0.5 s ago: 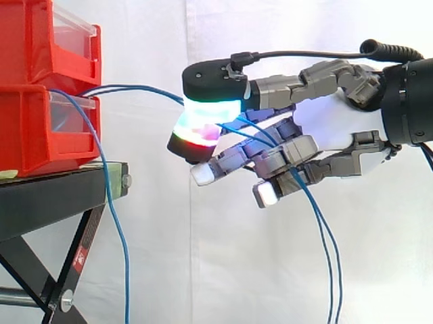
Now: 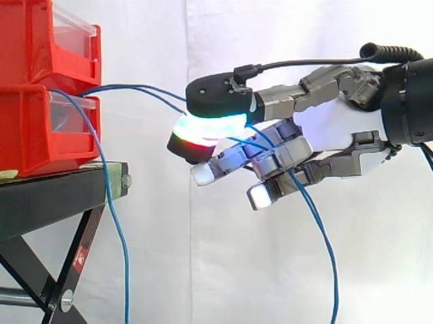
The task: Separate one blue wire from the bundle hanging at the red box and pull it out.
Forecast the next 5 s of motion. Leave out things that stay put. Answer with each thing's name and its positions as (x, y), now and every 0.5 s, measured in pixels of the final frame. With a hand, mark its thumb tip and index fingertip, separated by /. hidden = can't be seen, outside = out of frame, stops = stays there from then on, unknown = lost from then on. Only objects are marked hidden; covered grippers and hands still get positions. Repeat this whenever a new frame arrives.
blue wire with small tag: (262, 146) (260, 149) (258, 152) (257, 152) (259, 150) (261, 147) (256, 153) stops
five-fingered robot hand: (208, 128)/(196, 130) (209, 131)/(196, 130) (209, 134)/(196, 131) (206, 121)/(196, 129) (204, 96)/(198, 126) (205, 78)/(200, 124) (206, 91)/(201, 124) (204, 95)/(201, 125) stops

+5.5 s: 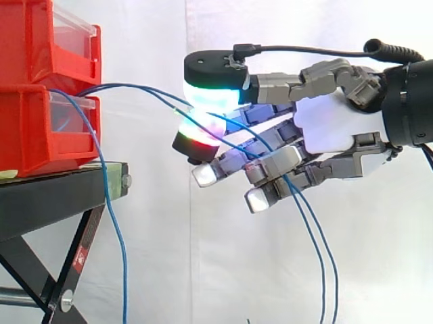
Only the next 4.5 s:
blue wire: (267, 144) (267, 146) (257, 146) (249, 151) (242, 155) (226, 188) (226, 207) stops
blue wire with small tag: (254, 155) (255, 157) (248, 173) (193, 181) (137, 189) (124, 191) (132, 190) stops
five-fingered robot hand: (205, 101)/(202, 126) (204, 104)/(202, 127) (204, 103)/(199, 124) (201, 113)/(196, 134) (198, 124)/(194, 144) (216, 178)/(207, 198) (234, 206)/(224, 227) stops

